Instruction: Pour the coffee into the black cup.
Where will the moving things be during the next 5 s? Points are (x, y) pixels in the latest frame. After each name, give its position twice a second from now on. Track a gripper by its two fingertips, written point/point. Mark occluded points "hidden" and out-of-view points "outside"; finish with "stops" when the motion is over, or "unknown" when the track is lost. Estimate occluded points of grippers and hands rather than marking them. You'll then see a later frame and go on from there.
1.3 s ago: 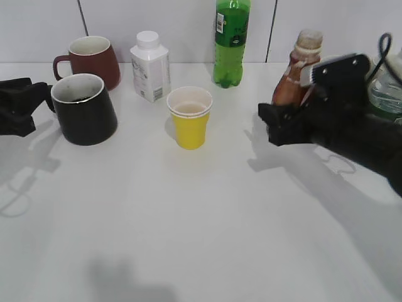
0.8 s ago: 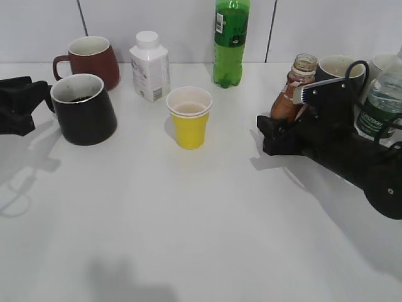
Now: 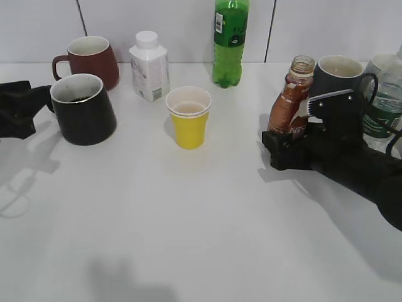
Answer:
robot's left gripper: (30, 87)/(47, 92) (23, 111)/(52, 113) (31, 143)/(61, 142) (14, 139)/(54, 135) outside/(27, 129) outside outside stops
robot's right gripper: (265, 137)/(297, 129) (275, 146)/(308, 137) (293, 157)/(327, 147) (314, 122)/(353, 113) (358, 101)/outside outside outside stops

